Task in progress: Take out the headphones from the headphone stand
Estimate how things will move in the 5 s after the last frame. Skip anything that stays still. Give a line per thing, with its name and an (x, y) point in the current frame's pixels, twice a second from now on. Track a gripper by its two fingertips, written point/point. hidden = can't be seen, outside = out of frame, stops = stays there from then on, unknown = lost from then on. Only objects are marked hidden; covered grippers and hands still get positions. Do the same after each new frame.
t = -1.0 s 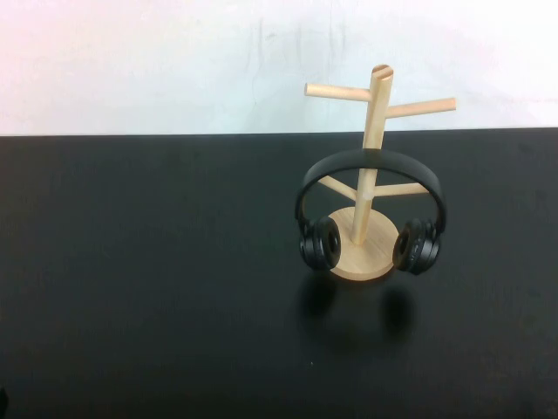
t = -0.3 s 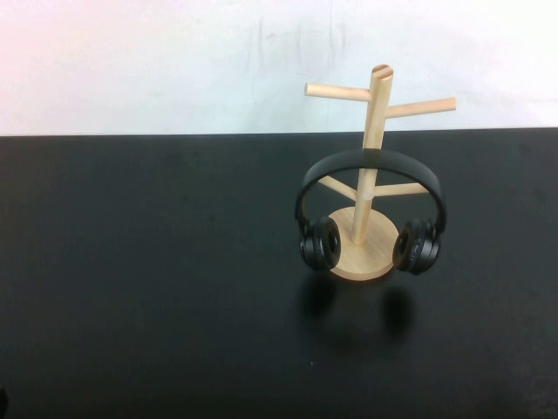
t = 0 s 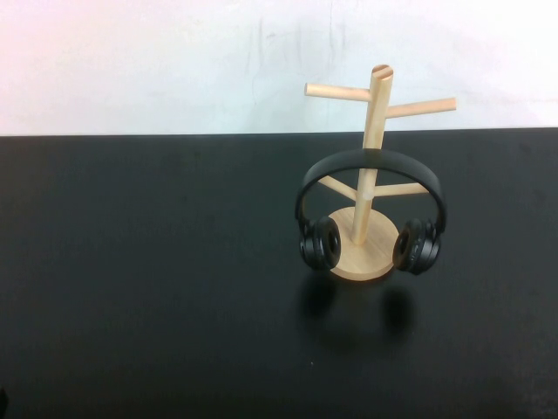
black headphones: (371, 212) (371, 212) (371, 212) (371, 212) (371, 212) (371, 212) (370, 212) (388, 236) (436, 296) (487, 364) (496, 319)
black robot gripper: outside outside outside outside (452, 269)/(450, 227) (426, 232)/(442, 191) (410, 210)/(428, 176) (415, 198)/(426, 179) (449, 217)/(457, 205) (493, 277)/(500, 268) (538, 259)/(549, 248)

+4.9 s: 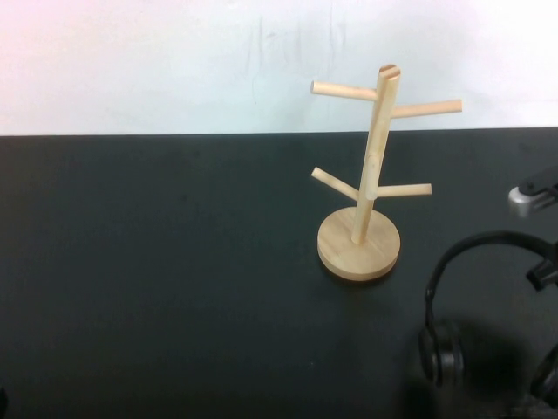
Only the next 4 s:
black robot gripper: (541, 254)/(548, 245) (527, 281)/(553, 257) outside outside outside outside outside outside outside

